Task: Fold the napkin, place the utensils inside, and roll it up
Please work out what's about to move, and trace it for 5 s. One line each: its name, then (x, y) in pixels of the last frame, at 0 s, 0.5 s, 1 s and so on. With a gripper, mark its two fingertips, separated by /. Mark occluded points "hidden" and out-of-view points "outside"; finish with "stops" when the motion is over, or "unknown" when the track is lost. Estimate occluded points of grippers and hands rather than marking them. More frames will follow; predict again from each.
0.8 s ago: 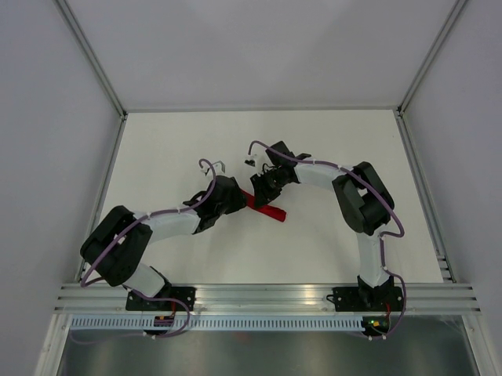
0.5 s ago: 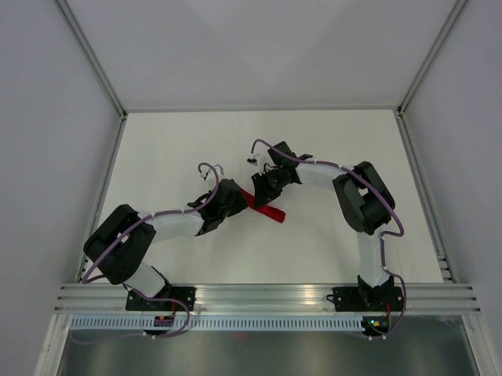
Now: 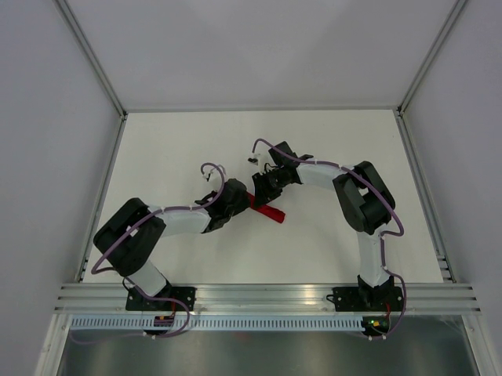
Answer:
rolled red napkin: (254, 201) (254, 201) (254, 199) (251, 187) stops
robot's left gripper: (239, 203)/(248, 197) (243, 200)/(250, 195) (250, 191)/(250, 191) (249, 179)/(250, 179) (248, 178)/(252, 179) (246, 179)/(253, 180) (245, 179)/(252, 180) (244, 179)/(253, 180) (243, 176)/(252, 177) (242, 174)/(252, 175) (241, 169)/(251, 170)
robot's right gripper: (255, 207)/(258, 205) (255, 207)/(258, 205) (256, 207)/(263, 204) (283, 189)/(293, 186) (290, 183)/(300, 181) (287, 183)/(297, 182) stops

